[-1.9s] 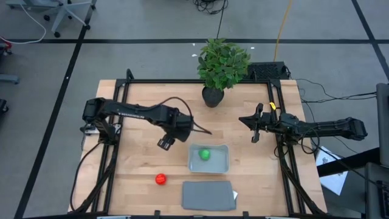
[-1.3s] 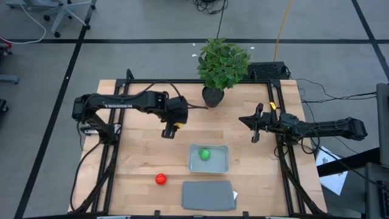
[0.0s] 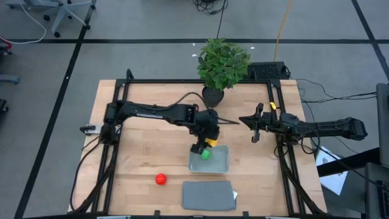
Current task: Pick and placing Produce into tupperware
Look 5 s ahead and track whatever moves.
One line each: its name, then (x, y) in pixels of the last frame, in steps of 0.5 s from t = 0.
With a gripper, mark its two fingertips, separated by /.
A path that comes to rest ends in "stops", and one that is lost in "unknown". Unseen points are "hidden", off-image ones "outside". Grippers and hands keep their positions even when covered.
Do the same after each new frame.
yellow toy bell pepper: (210, 141) (217, 152) (218, 156) (217, 156) (215, 157) stops
robot's left gripper: (215, 138)/(212, 146) (224, 152)/(219, 160) (224, 153)/(218, 160) (223, 155)/(218, 162) (222, 156)/(215, 162) (222, 156)/(215, 162) (224, 156)/(218, 162) (224, 157)/(218, 163) (223, 157)/(216, 165) (222, 153)/(214, 162) (219, 141)/(216, 146)

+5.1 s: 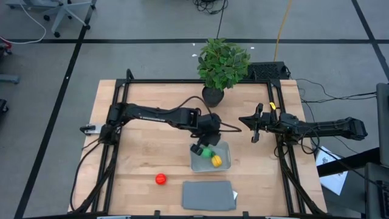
robot's left gripper: (216, 141)/(214, 143) (203, 134)/(203, 134) (188, 121)/(187, 121) (180, 106)/(180, 106) (167, 110)/(167, 110) (164, 120)/(164, 120) (155, 118)/(155, 118) stops
robot's right gripper: (239, 118)/(239, 118) (239, 118)/(239, 118) (239, 119)/(239, 119) (239, 119)/(239, 119) (239, 119)/(239, 119) (239, 119)/(239, 119) (240, 122)/(240, 122) (237, 124)/(237, 124) (228, 125)/(228, 125) (224, 133)/(224, 133) (223, 139)/(223, 139)

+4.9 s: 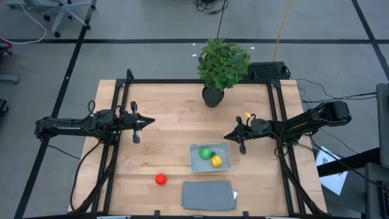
robot's left gripper: (155, 120)/(155, 121) (155, 120)/(155, 121) (155, 120)/(155, 121) (155, 120)/(156, 121) (155, 120)/(156, 121) (156, 120)/(156, 121) (156, 126)/(156, 127) (153, 134)/(152, 139) (155, 134)/(154, 140) (158, 143)/(158, 144) (160, 153)/(160, 153)
robot's right gripper: (224, 138)/(224, 138) (223, 141)/(223, 141) (223, 141)/(223, 141) (226, 135)/(226, 135) (232, 133)/(232, 133) (236, 127)/(236, 127) stops

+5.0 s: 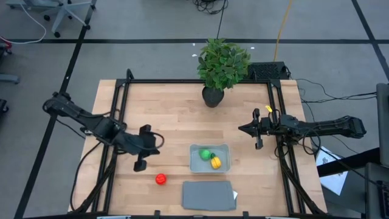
robot's left gripper: (160, 153)/(160, 153) (156, 165)/(156, 165) (153, 168)/(154, 169) (158, 167)/(157, 175) (160, 166)/(159, 181) (162, 167)/(162, 184) (164, 171)/(164, 188) (163, 173)/(163, 189) (163, 171)/(163, 187) (162, 171)/(163, 185) (162, 172)/(162, 183)

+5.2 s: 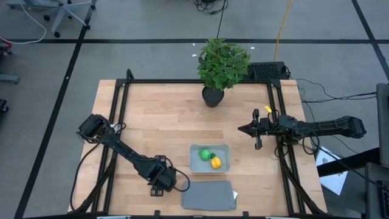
red toy tomato: hidden hidden hidden (172, 156) (183, 152) (196, 148) (205, 151) (214, 155) (218, 158) stops
robot's left gripper: (164, 172)/(163, 184) (166, 166)/(164, 177) (168, 159)/(166, 170) (177, 151)/(174, 163) (187, 149)/(185, 161) (200, 144)/(198, 155) (218, 146)/(214, 156) (223, 155)/(215, 163) stops

